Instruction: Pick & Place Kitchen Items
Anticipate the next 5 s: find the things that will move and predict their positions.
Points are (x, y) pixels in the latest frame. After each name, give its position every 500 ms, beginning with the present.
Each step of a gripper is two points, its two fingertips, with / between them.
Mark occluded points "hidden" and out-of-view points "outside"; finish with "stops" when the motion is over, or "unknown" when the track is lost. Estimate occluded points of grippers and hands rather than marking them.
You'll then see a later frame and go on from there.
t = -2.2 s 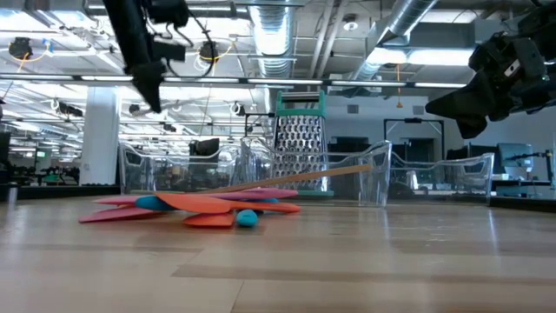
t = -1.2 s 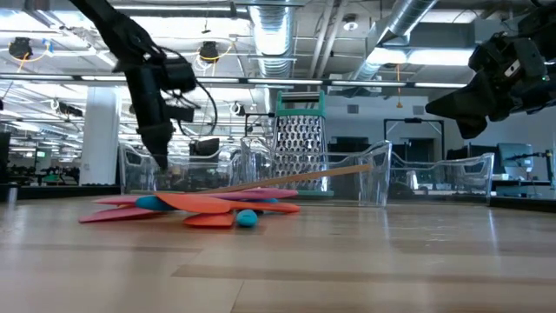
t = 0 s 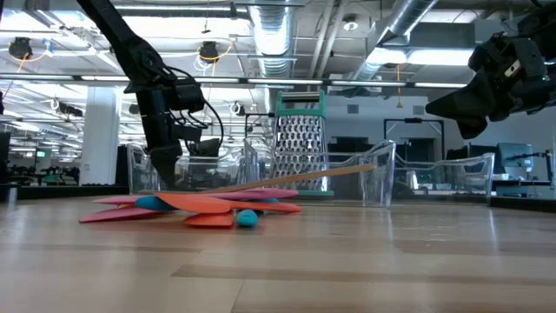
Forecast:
robot's left gripper: (171, 183)/(172, 185) (184, 135)/(185, 135) (201, 31)/(201, 31) outside (193, 47)/(193, 47) (180, 73)/(179, 73) (171, 79)/(171, 79) stops
robot's right gripper: (426, 110)/(426, 110) (426, 110)/(426, 110) (426, 109)/(426, 109) (425, 108)/(425, 108) (425, 106)/(425, 106) (422, 79)/(422, 79) (418, 76)/(418, 76) (391, 63)/(391, 63) (357, 79)/(357, 79) (338, 86)/(338, 86) (304, 93)/(304, 93)

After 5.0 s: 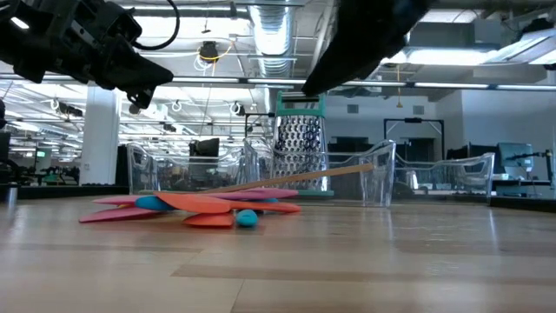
robot's left gripper: (172, 77)/(172, 77) (172, 77)/(172, 77) (172, 77)/(172, 77) (172, 77)/(172, 77) (172, 80)/(171, 80) (165, 98)/(165, 98) (166, 94)/(166, 94) stops
robot's right gripper: (304, 93)/(304, 93) (304, 132)/(304, 132) (298, 135)/(301, 140) (293, 155)/(299, 166) (288, 170)/(294, 180) (292, 179)/(297, 187) (298, 183)/(302, 188) (304, 180)/(306, 189) (303, 183)/(305, 189) (311, 208)/(312, 210) (301, 205)/(303, 207)

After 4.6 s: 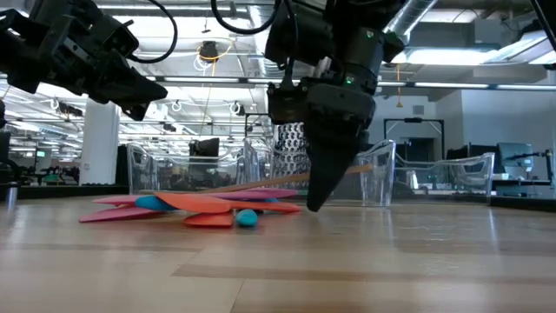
red spatula with wooden handle: (247, 185) (245, 185) (240, 181) (252, 155) (318, 93) (361, 86) (362, 101) (350, 128) (341, 151) (340, 164) (339, 164)
robot's right gripper: (307, 207)/(309, 210) (301, 205)/(303, 207) (302, 205)/(303, 206) (305, 161)/(305, 163) (380, 103)/(380, 105) (417, 91)/(418, 92) (401, 98)/(402, 98) (391, 128)/(392, 129) (384, 142)/(384, 142) (383, 135)/(384, 135) (405, 107)/(404, 107)

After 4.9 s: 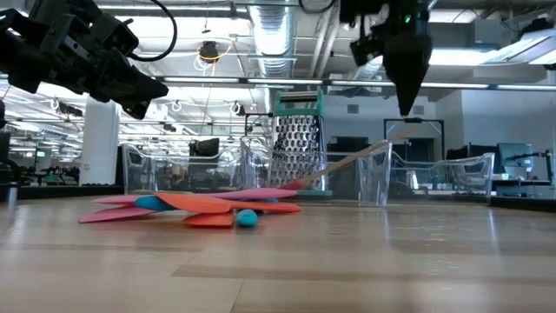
robot's left gripper: (167, 91)/(167, 91) (167, 91)/(167, 91) (167, 91)/(167, 91) (167, 91)/(167, 91) (167, 91)/(167, 90) (170, 82)/(170, 82) (170, 80)/(170, 80) (171, 77)/(171, 77) (155, 61)/(155, 61) stops
robot's right gripper: (403, 115)/(403, 116) (404, 76)/(404, 76) (357, 87)/(357, 87) (325, 156)/(325, 156) (296, 155)/(296, 155) (279, 149)/(279, 149) (278, 152)/(278, 152) (269, 136)/(269, 137) (264, 137)/(264, 137) (255, 156)/(255, 156) (226, 130)/(224, 129)

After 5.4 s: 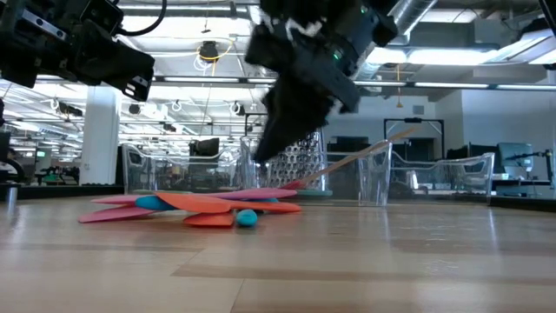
pink silicone spatula: (195, 197) (195, 197) (195, 197) (186, 198) (195, 196) (196, 196) (197, 195) (199, 194) (203, 182) (205, 153) (215, 187)
robot's right gripper: (257, 161)/(254, 160) (288, 185)/(282, 181) (258, 184)/(255, 178) (241, 199)/(235, 188) (254, 216)/(249, 208) (256, 218)/(252, 212) (256, 217)/(254, 214) (256, 215)/(255, 213) (266, 201)/(264, 200) (260, 163)/(260, 163) (263, 143)/(263, 143)

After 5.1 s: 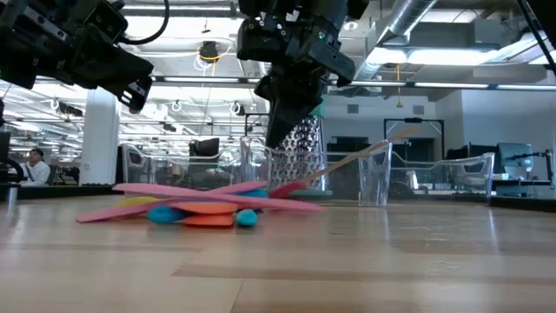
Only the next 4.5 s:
pink silicone spatula: (218, 197) (221, 197) (221, 197) (221, 197) (221, 197) (222, 198) (241, 179) (260, 125) (263, 70) (264, 66)
robot's left gripper: (151, 68)/(150, 68) (152, 68)/(151, 68) (152, 68)/(151, 68) (152, 68)/(151, 68) (152, 72)/(151, 71) (152, 84)/(152, 83) stops
robot's right gripper: (268, 146)/(268, 146) (258, 136)/(258, 136) (265, 136)/(265, 136) (274, 166)/(271, 165) (274, 211)/(271, 206) (265, 229)/(264, 225) (280, 215)/(279, 214) (288, 132)/(287, 133) (290, 84)/(289, 86) (305, 95)/(304, 96)

